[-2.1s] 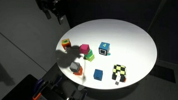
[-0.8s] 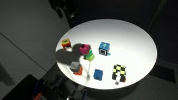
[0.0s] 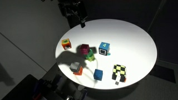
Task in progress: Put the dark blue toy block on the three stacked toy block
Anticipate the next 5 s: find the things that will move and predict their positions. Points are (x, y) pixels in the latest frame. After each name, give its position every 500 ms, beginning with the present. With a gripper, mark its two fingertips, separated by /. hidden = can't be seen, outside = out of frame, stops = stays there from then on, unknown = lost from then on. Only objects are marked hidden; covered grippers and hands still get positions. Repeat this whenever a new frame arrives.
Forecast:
gripper: (83, 27)/(72, 25) (90, 35)/(77, 32) (92, 45)/(79, 42) (93, 50)/(80, 47) (93, 50)/(80, 47) (93, 50)/(80, 47) (93, 50)/(80, 47) (93, 53)/(80, 49) (93, 60)/(81, 56) (96, 64)/(84, 59) (98, 66)/(87, 62)

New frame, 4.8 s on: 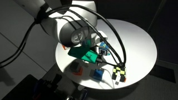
dark blue toy block: (98, 75) (98, 75) (98, 75) (98, 75) (98, 75) (98, 75) (99, 74) (101, 69) (101, 63) (99, 58) (96, 52)
gripper: (97, 65)/(86, 61) (100, 69)/(88, 65) (103, 73)/(91, 68) (105, 73)/(93, 69) (103, 73)/(91, 69) (103, 73)/(92, 70) (104, 72)/(96, 70) (106, 67)/(98, 65) (106, 61)/(98, 59) (103, 56)/(95, 55) (100, 50)/(92, 49)

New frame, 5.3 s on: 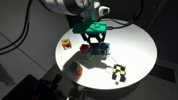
dark blue toy block: (95, 49) (90, 43) (86, 41) (83, 41) (83, 42) (84, 42) (84, 43) stops
gripper: (99, 46)/(91, 46) (95, 40)/(87, 40) (89, 38)/(81, 38) (87, 39)/(80, 38) (87, 39)/(80, 38) (88, 40)/(81, 39) (89, 41)/(82, 40) (89, 42)/(82, 41) (91, 41)/(80, 39) (92, 40)/(81, 38) (92, 36)/(81, 34)

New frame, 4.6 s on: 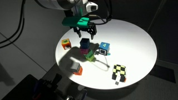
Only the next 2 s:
gripper: (92, 39)/(81, 37) (92, 35)/(81, 33) (91, 32)/(79, 30) (87, 30)/(75, 29) (83, 31)/(70, 29)

